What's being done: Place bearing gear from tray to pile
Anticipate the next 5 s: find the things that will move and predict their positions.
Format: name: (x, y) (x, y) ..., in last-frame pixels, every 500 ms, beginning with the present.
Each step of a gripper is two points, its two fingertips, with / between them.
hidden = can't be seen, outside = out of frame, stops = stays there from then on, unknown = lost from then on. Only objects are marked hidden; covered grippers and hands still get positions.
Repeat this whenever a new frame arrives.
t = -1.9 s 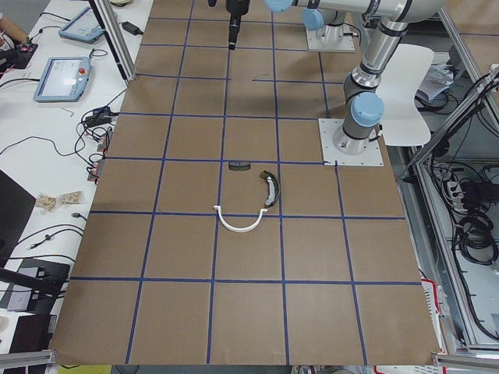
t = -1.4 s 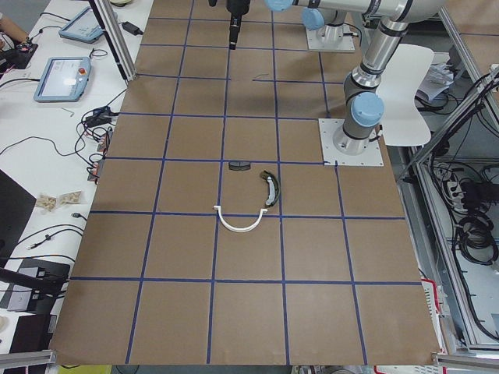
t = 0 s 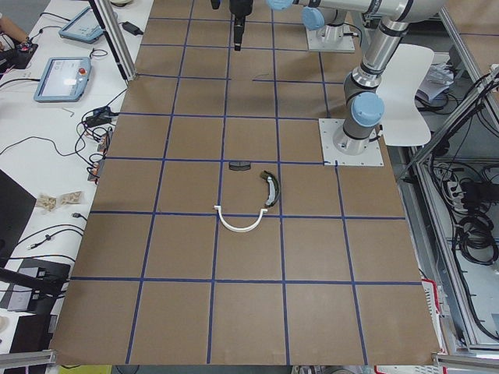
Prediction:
small black bearing gear: hidden hidden hidden hidden hidden hidden (229, 53) (238, 70) (242, 78) stops
robot's left gripper: (238, 51)/(240, 36) (237, 51)/(239, 36) (237, 51)/(239, 36) (237, 51)/(239, 36) (237, 51)/(239, 36) (237, 50)/(239, 35) (237, 51)/(239, 36) (237, 51)/(239, 35) (237, 50)/(239, 35) (237, 51)/(239, 36) (231, 61)/(232, 46)
robot's right gripper: outside outside outside outside outside (222, 27)/(224, 25) (231, 58)/(233, 56) (242, 77)/(244, 75) (241, 81)/(245, 76) (229, 69)/(236, 61) (217, 39)/(223, 32)

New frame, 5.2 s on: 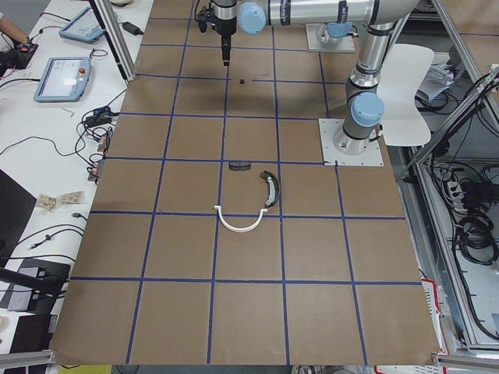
small black bearing gear: (242, 81) (242, 81) (242, 81) (242, 81) (242, 82) (242, 82) (237, 86) (235, 109) (235, 139) (234, 169) (234, 177)
robot's left gripper: (226, 66)/(227, 52) (231, 75)/(230, 62) (238, 88)/(237, 75) (241, 89)/(241, 76) (243, 87)/(242, 76) (243, 85)/(243, 81) (238, 85)/(238, 81) (231, 110)/(231, 106) (233, 153)/(233, 148) (233, 176)/(234, 171) (232, 187)/(233, 173)
robot's right gripper: (216, 30)/(221, 23) (223, 7)/(225, 0) outside outside outside outside outside outside outside outside outside

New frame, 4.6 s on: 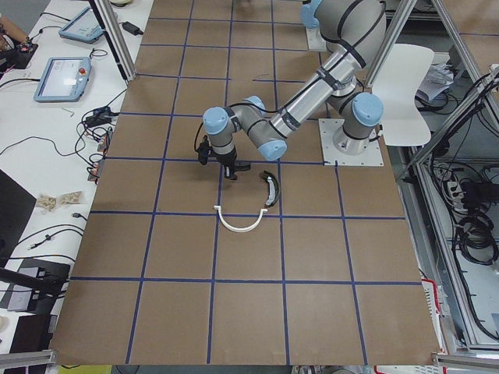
small black bearing gear: hidden hidden hidden hidden hidden hidden hidden (238, 61) (245, 71) (244, 77) (244, 83)
robot's left gripper: (233, 178)/(233, 173) (228, 185)/(229, 169) (216, 144)/(217, 126) (224, 85)/(225, 69) (225, 60)/(227, 45) (223, 56)/(225, 40) (224, 57)/(226, 41) (223, 58)/(224, 43) (229, 60)/(230, 44) (230, 62)/(232, 46) (240, 71)/(240, 56)
robot's right gripper: outside outside outside outside outside (229, 22)/(226, 22) (232, 49)/(230, 48) (239, 65)/(238, 64) (247, 77)/(246, 75) (245, 82)/(244, 80) (237, 73)/(234, 66)

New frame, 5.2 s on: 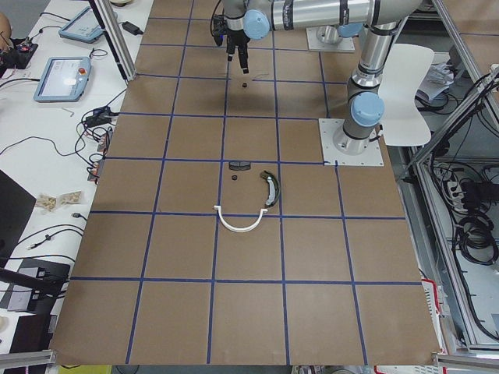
small black bearing gear: (244, 85) (244, 85) (244, 85) (244, 85) (245, 86) (242, 92) (239, 103) (235, 113) (234, 141) (233, 170) (233, 180)
robot's left gripper: (246, 73)/(246, 60) (249, 82)/(247, 70) (249, 87)/(246, 76) (249, 90)/(246, 79) (248, 91)/(246, 82) (245, 86)/(244, 83) (240, 93)/(239, 90) (236, 115)/(235, 112) (234, 141)/(235, 137) (233, 174)/(234, 170) (233, 182)/(234, 178)
robot's right gripper: (231, 64)/(230, 56) (225, 27)/(228, 19) (227, 6)/outside outside outside outside outside outside outside outside outside

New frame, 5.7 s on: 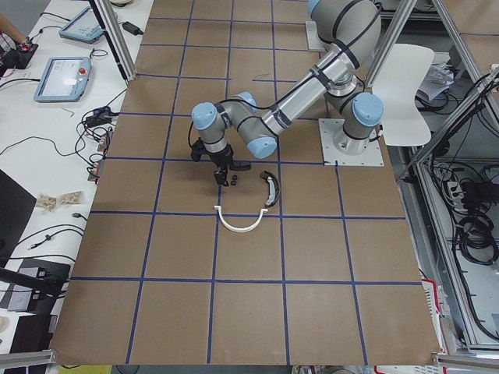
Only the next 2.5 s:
robot's left gripper: (227, 185)/(232, 168) (222, 152)/(225, 134) (230, 84)/(229, 69) (240, 59)/(240, 44) (237, 57)/(239, 41) (236, 57)/(238, 41)

